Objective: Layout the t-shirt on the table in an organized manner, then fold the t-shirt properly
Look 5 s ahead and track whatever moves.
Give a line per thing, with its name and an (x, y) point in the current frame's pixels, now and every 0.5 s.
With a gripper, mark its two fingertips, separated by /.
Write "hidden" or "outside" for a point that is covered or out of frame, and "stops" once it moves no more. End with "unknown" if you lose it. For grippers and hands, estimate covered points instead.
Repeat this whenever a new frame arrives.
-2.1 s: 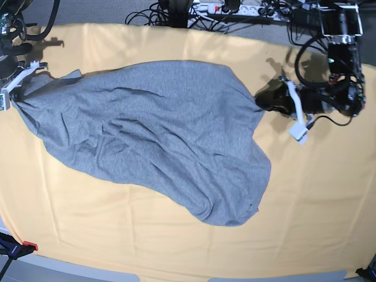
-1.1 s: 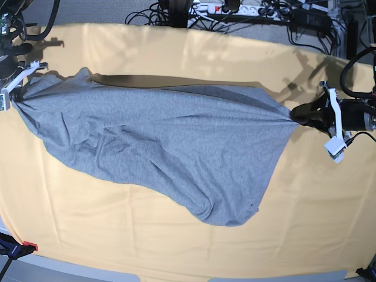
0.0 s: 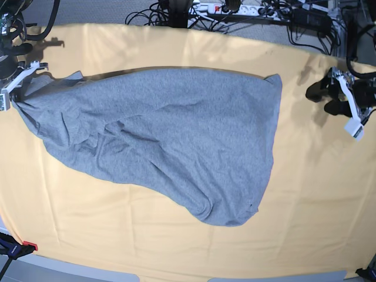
grey t-shirt: (167, 133) (167, 133) (166, 134) (170, 138) (173, 138) (169, 131) (165, 142) (163, 159) (159, 158) (161, 139) (161, 127)
robot's left gripper: (326, 111)/(308, 99) (297, 90)/(279, 80) (260, 81)/(255, 76) (291, 101)/(290, 100) (302, 98)/(301, 97) (298, 74)/(297, 73) (299, 91)/(298, 90) (332, 181)/(330, 180) (311, 172)/(310, 171) (317, 138)/(316, 137) (303, 102)/(302, 101)
robot's right gripper: (21, 105)/(20, 105) (21, 105)/(20, 105) (21, 105)/(20, 105) (18, 107)/(16, 107) (18, 106)/(17, 106) (24, 79)/(22, 79) (25, 84)/(24, 84) (7, 145)/(6, 145) (3, 141)/(2, 141) (25, 85)/(24, 86) (37, 50)/(36, 52)

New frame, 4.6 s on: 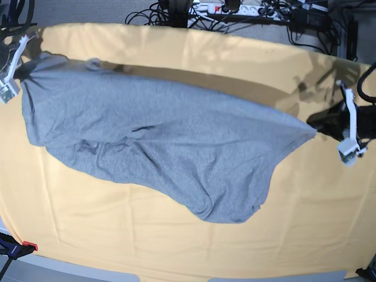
grey t-shirt: (162, 135) (161, 125) (162, 118) (162, 111) (163, 107) (164, 105) (165, 103) stops
robot's left gripper: (310, 126)/(309, 124) (305, 102)/(305, 101) (315, 98)/(314, 97) (310, 75)/(309, 73) (314, 53)/(313, 52) (315, 49)/(315, 48) (318, 62)/(312, 38) (328, 122)/(318, 96) (355, 177)/(338, 167) (330, 179)/(315, 182) (274, 178)/(260, 180)
robot's right gripper: (31, 75)/(30, 76) (35, 46)/(34, 47) (27, 32)/(26, 33) (32, 22)/(31, 23) (33, 10)/(32, 11) (35, 6)/(34, 7) outside/(18, 19) (29, 58)/(8, 76) (21, 104)/outside (14, 102)/outside (14, 102)/outside

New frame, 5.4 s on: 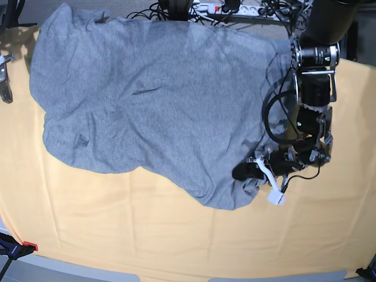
grey t-shirt: (163, 101) (168, 101) (173, 102) (175, 102) (175, 102) (175, 102) (177, 101) (184, 100) (186, 99) stops
robot's left gripper: (243, 178)/(239, 177) (271, 184)/(270, 183) (271, 186)/(270, 186) stops
robot's right gripper: (14, 102)/outside (22, 122)/(4, 125) (55, 156)/(43, 153) (56, 162)/(56, 162) (49, 159)/(36, 157) (63, 155)/(56, 151) (61, 158)/(59, 158) (108, 96)/(107, 98) (136, 71)/(135, 74) (139, 90)/(128, 112) (128, 116)/(113, 128)

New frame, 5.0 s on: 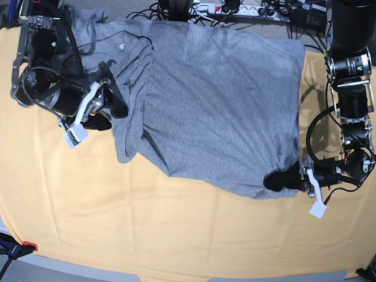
grey t-shirt: (187, 99) (187, 99) (185, 103) (178, 107) (174, 112) (172, 115) (184, 129) (185, 130) (182, 126) (179, 122) (179, 122)
robot's left gripper: (270, 187)/(269, 187) (270, 186)/(269, 186) (270, 186)/(269, 186) (270, 186)/(270, 186) (272, 186)/(271, 186) (272, 186)/(271, 186) (321, 213)/(320, 213) (289, 178)/(285, 181) (317, 203)/(311, 207) (294, 187)/(278, 191) (283, 183)/(265, 186)
robot's right gripper: (128, 116)/(113, 128) (122, 145)/(120, 146) (94, 185)/(92, 186) (92, 209)/(90, 210) (83, 226)/(82, 227) (72, 244)/(71, 245) (74, 230)/(73, 231) (70, 223)/(68, 223) (69, 198)/(68, 199) (69, 194)/(67, 194) (68, 195)/(67, 195)

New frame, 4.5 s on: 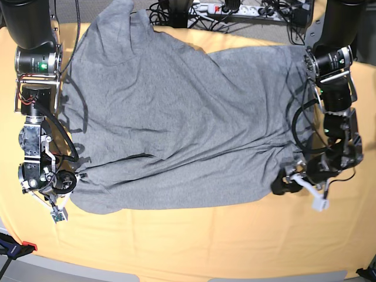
robot's left gripper: (294, 187)/(278, 191) (283, 183)/(265, 186) (270, 202)/(268, 202) (298, 224)/(285, 226) (302, 197)/(284, 200) (302, 189)/(285, 192) stops
robot's right gripper: (69, 194)/(67, 194) (68, 195)/(67, 195) (70, 195)/(69, 195) (69, 197)/(67, 197) (67, 177)/(49, 178) (82, 202)/(63, 203) (85, 199)/(66, 198) (90, 204)/(87, 204) (98, 221)/(96, 222) (82, 215)/(59, 215) (82, 179)/(67, 176)

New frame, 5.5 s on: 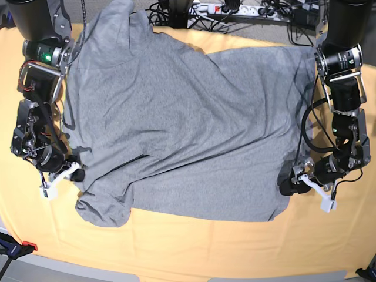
grey t-shirt: (183, 126) (178, 127) (172, 127) (170, 126) (170, 126) (170, 126) (170, 126) (170, 126) (170, 126) (179, 130) (183, 135)
robot's left gripper: (302, 189)/(286, 192) (302, 189)/(286, 193) (302, 189)/(286, 193) (303, 190)/(287, 194) (306, 195)/(289, 199) (316, 208)/(298, 215) (304, 202)/(284, 208) (290, 193)/(272, 198) (277, 192)/(276, 192) (300, 218)/(299, 219) (317, 225)/(316, 225)
robot's right gripper: (84, 181)/(81, 180) (60, 179)/(59, 179) (33, 157)/(32, 157) (28, 142)/(26, 141) (31, 129)/(29, 129) (27, 160)/(6, 155) (28, 156)/(7, 152) (28, 156)/(7, 151) (28, 157)/(7, 152) (39, 169)/(18, 166) (43, 167)/(22, 164)

